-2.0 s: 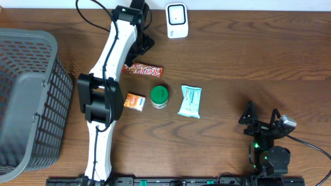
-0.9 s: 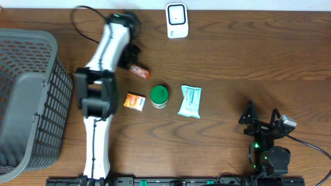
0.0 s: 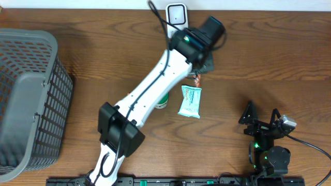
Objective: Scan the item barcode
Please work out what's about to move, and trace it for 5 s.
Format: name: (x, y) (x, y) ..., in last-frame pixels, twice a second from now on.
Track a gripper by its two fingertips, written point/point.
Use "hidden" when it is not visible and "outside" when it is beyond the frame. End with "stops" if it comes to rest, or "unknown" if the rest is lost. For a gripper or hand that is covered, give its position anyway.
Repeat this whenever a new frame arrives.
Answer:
red TOP candy bar: (198, 72) (212, 70) (221, 69) stops
robot's left gripper: (196, 67)/(200, 66) (196, 89)/(198, 89) (196, 87)/(199, 87) (179, 2)/(200, 3) outside outside outside outside outside outside outside
robot's right gripper: (251, 101)/(273, 109) (251, 101)/(273, 109) (251, 101)/(273, 109) (251, 101)/(273, 109) (251, 101)/(273, 109) (251, 101)/(273, 109) (251, 101)/(273, 109) (251, 101)/(273, 109) (251, 100)/(274, 103) (231, 59)/(255, 64) (236, 59)/(250, 72)

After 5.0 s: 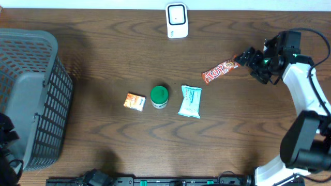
red TOP candy bar: (221, 69) (221, 69) (218, 67) (217, 71) (218, 76) (218, 78) (218, 78) (218, 78) (218, 78) (217, 77) (220, 74)
robot's right gripper: (236, 59)/(250, 72) (232, 59)/(242, 75) (225, 59)/(227, 64) (227, 71)/(227, 71) (245, 59)/(254, 65) (230, 69)/(247, 84) (233, 55)/(251, 71) (233, 61)/(251, 76) (225, 61)/(241, 77) (215, 59)/(227, 70) (225, 70)/(225, 70)

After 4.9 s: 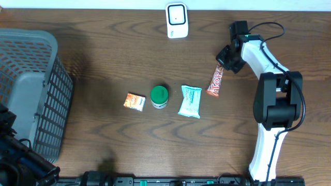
red TOP candy bar: (217, 77) (231, 63) (243, 53) (243, 53) (243, 53) (242, 53) (245, 57) (246, 61) (249, 61) (249, 61) (246, 64)
robot's right gripper: (224, 67)/(224, 67) (243, 55)/(243, 55) (229, 58)/(229, 58) (219, 55)/(242, 62) (221, 56)/(239, 59) (243, 41)/(243, 41) (244, 48)/(244, 48) (228, 73)/(228, 73) (231, 56)/(231, 56) (254, 41)/(254, 41) (255, 55)/(255, 55)

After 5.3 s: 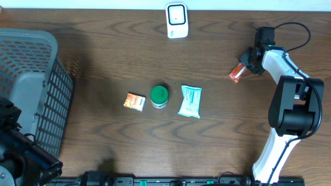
red TOP candy bar: (244, 66) (221, 87) (215, 93) (210, 98) (212, 99) (216, 98) stops
robot's right gripper: (248, 64)/(248, 64) (225, 85)/(225, 85) (213, 87)/(237, 91) (207, 104)/(229, 110) (210, 111)/(224, 114) (207, 108)/(229, 112) (209, 99)/(233, 111) (219, 80)/(217, 106) (227, 89)/(223, 110) (232, 84)/(231, 100) (224, 69)/(225, 82)

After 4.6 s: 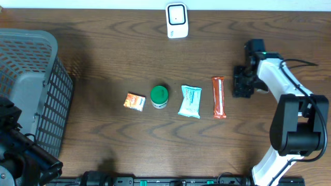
red TOP candy bar: (219, 97) (218, 97) (210, 101) (207, 103) (207, 104) (205, 104) (206, 106) (208, 94) (212, 74) (217, 53) (211, 22)
light teal wipes packet: (190, 101) (190, 101) (187, 107) (186, 110) (185, 111) (185, 114) (186, 120) (186, 123) (186, 124) stops
robot's right gripper: (236, 78)/(235, 95) (218, 68)/(220, 81) (194, 71)/(205, 91) (229, 77)/(233, 101) (215, 97)/(213, 118) (211, 108)/(210, 120) (215, 112)/(215, 118) (218, 103)/(218, 104) (232, 70)/(233, 71) (228, 51)/(228, 51) (213, 4)/(214, 4)

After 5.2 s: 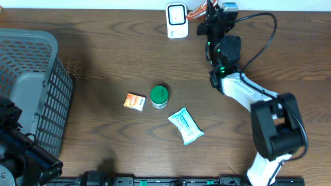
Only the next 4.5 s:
red TOP candy bar: (206, 7) (187, 1) (182, 1) hidden hidden (173, 7) (179, 7) hidden (306, 58) (315, 84)
robot's right gripper: (209, 1)/(210, 1) outside outside outside outside (164, 17)/(164, 17) (167, 15)/(167, 14) outside (311, 37)/(311, 37) (326, 77)/(327, 77)

